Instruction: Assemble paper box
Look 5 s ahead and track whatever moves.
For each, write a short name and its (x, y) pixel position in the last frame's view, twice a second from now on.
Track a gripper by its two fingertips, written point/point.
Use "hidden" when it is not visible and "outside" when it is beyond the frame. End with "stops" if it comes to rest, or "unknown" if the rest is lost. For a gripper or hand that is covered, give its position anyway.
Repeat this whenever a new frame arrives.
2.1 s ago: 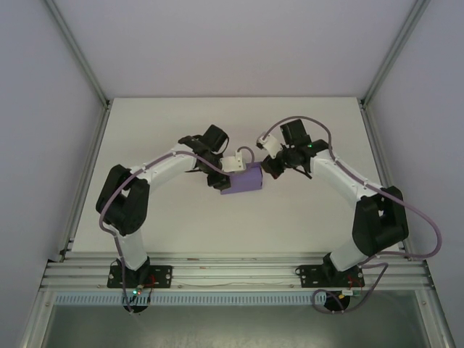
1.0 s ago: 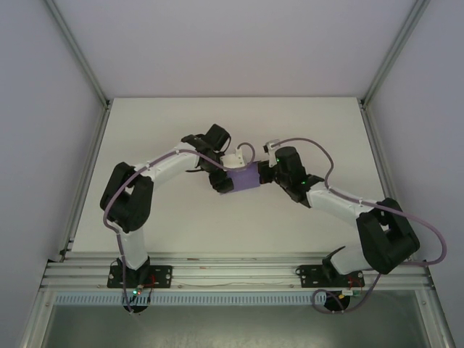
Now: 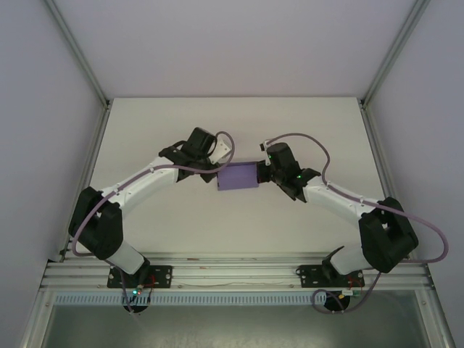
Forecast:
left gripper: (218, 175)/(221, 168) (218, 172)/(222, 165) (219, 172)/(221, 163) (218, 171)/(220, 161) (219, 172)/(221, 161) (221, 172)/(223, 161) (222, 172)/(224, 161) (224, 171)/(225, 162) (221, 167)/(222, 159) (220, 167)/(220, 160) (224, 158)/(223, 150)
right gripper: (257, 165)/(258, 178) (256, 166)/(256, 179) (254, 167)/(254, 180) (254, 168)/(254, 181) (254, 169)/(254, 183) (249, 163)/(250, 174) (254, 162)/(254, 171) (256, 163)/(256, 172) (256, 163)/(255, 171) (256, 162)/(255, 171) (248, 158)/(249, 168)

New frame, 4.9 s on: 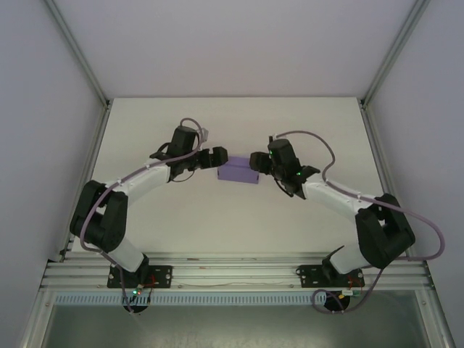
purple paper box: (239, 170) (238, 170) (238, 170) (239, 164) (241, 162) (240, 167) (239, 169) (242, 168) (246, 167) (249, 166) (250, 164)
left gripper: (227, 159)/(226, 152) (210, 152)/(209, 143) (202, 164)/(200, 155) (198, 170)/(196, 159) (198, 171)/(196, 161) (204, 173)/(202, 164) (224, 176)/(223, 168) (236, 173)/(234, 166) (235, 171)/(232, 163) (233, 168)/(231, 160) (236, 167)/(232, 159)
right gripper: (251, 156)/(250, 165) (236, 169)/(245, 178) (238, 175)/(249, 181) (239, 171)/(251, 176) (236, 161)/(249, 164) (239, 167)/(250, 171) (242, 163)/(249, 172) (238, 151)/(244, 160) (240, 151)/(246, 159) (242, 150)/(247, 159) (244, 149)/(248, 157)

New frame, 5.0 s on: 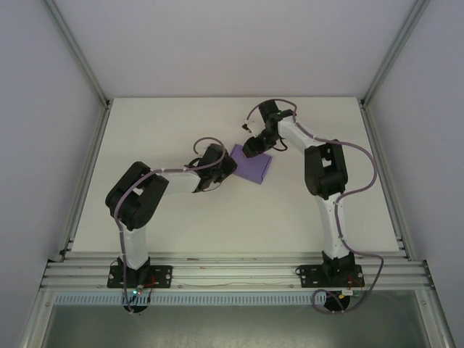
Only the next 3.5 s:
left gripper: (236, 167)/(232, 159) (236, 167)/(232, 156) (241, 170)/(236, 161) (235, 167)/(230, 158) (183, 145)/(177, 130) (160, 169)/(147, 162) (163, 164)/(123, 172) (163, 160)/(123, 168)
right gripper: (244, 149)/(248, 157) (242, 148)/(247, 157) (240, 148)/(244, 157) (240, 145)/(244, 154) (257, 125)/(259, 136) (307, 162)/(313, 175) (313, 158)/(353, 173) (313, 157)/(353, 173)

